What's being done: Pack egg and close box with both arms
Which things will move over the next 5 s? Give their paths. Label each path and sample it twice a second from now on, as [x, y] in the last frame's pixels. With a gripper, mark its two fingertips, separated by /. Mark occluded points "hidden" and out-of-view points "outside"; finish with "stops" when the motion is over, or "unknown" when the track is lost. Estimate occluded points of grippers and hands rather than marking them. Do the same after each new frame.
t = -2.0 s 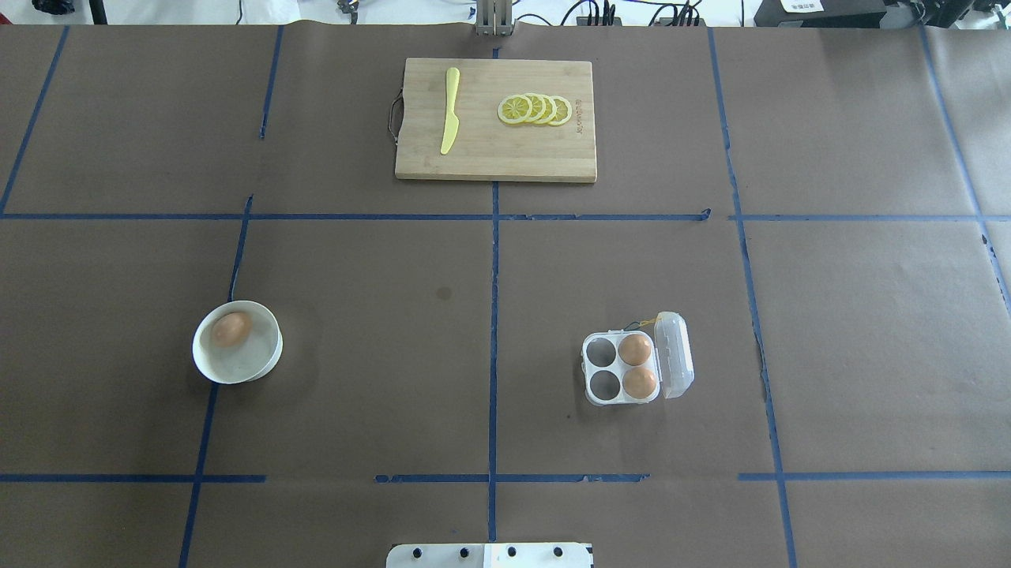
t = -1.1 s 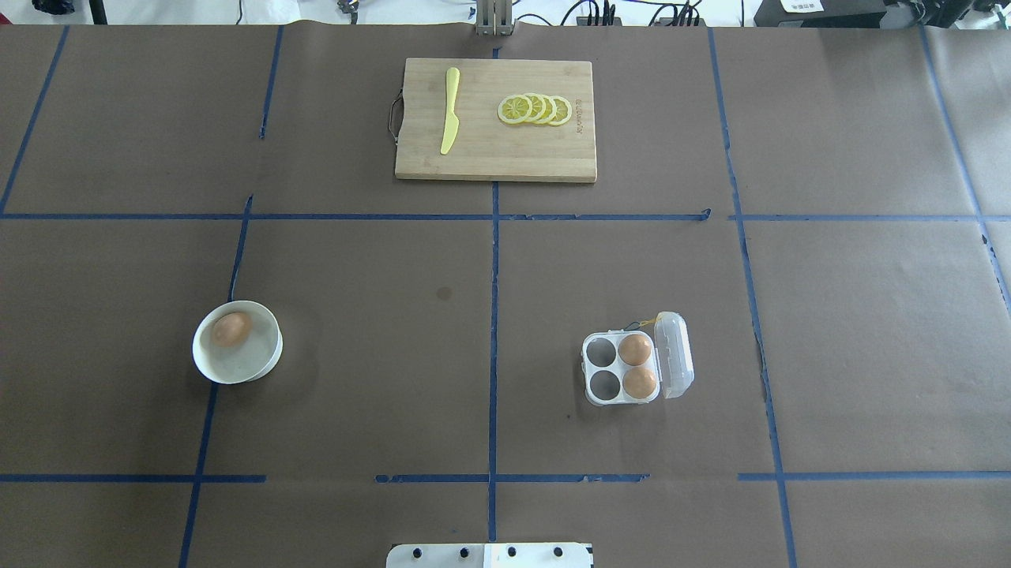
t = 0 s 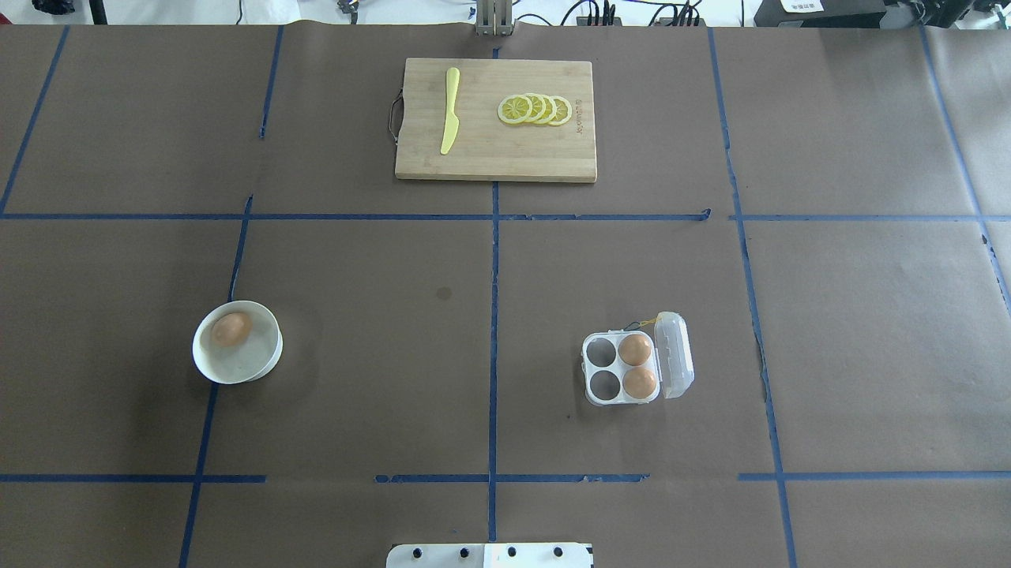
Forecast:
brown egg: [231, 328] [231, 328] [231, 328] [231, 328] [231, 328] [231, 328] [233, 327] [235, 325] [241, 326] [247, 325] [250, 322]
robot's left gripper: outside outside outside/[5, 183] [104, 211]/[145, 240] [175, 277]/[203, 302] [203, 308]/[230, 335] [220, 326]/[247, 352] [220, 325]/[248, 350] [221, 326]/[248, 351] [233, 318]/[261, 342] [237, 317]/[260, 337]

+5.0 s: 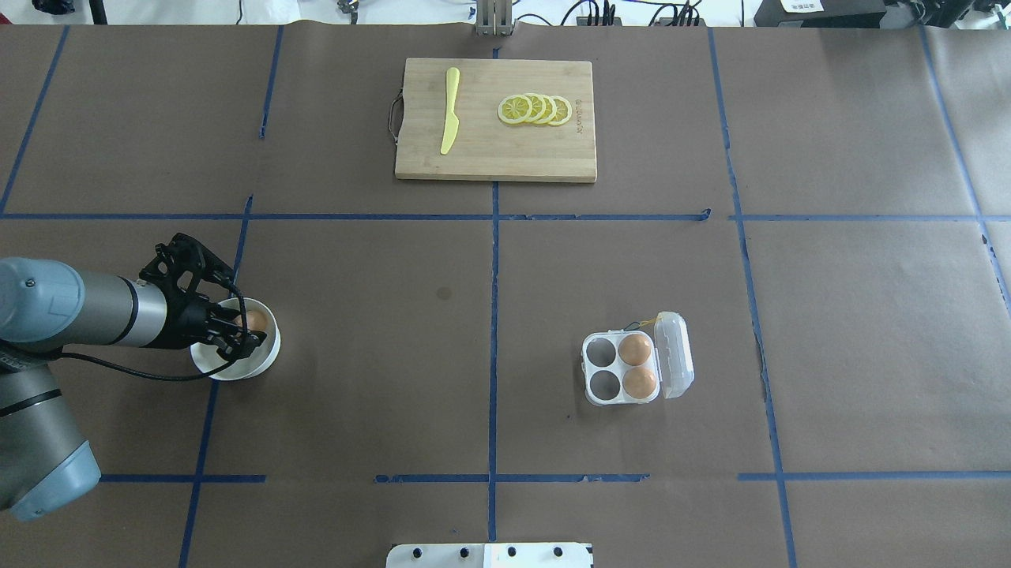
brown egg: [250, 323] [259, 295] [268, 267] [327, 232] [437, 231] [538, 310] [593, 345] [613, 358] [607, 384] stops
robot's left gripper: [237, 317]/[260, 337] [235, 313]/[254, 331] [229, 271]/[247, 293] [323, 223]/[339, 248] [431, 222]/[447, 250] [532, 299]/[551, 326] [584, 335]/[605, 360] [604, 347]/[626, 372] [599, 340]/[634, 381] [593, 329]/[637, 381] [544, 283]/[588, 336]

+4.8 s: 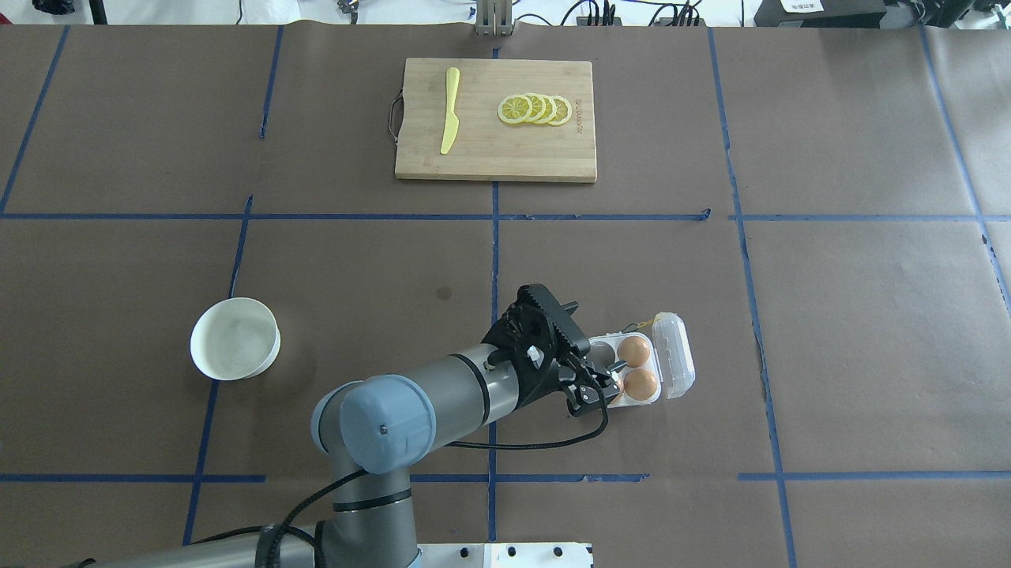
robot's left gripper: [567, 301]/[611, 355] [446, 223]/[495, 271] [233, 125]/[294, 160] [24, 130]/[95, 155] outside outside outside outside outside outside outside
robot's right gripper: outside outside outside outside outside outside outside [977, 258]/[990, 258] [816, 297]/[816, 297] [665, 333]/[665, 333] [644, 341]/[644, 341]

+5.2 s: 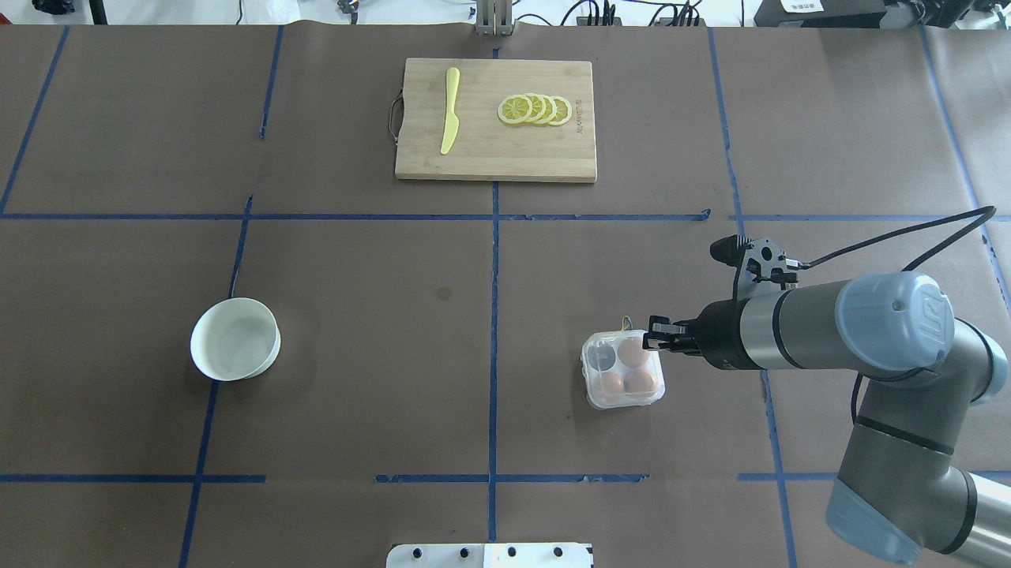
robot's right gripper: [648, 341]/[649, 341] [683, 315]/[716, 320] [832, 294]/[893, 289] outside outside outside outside outside stops

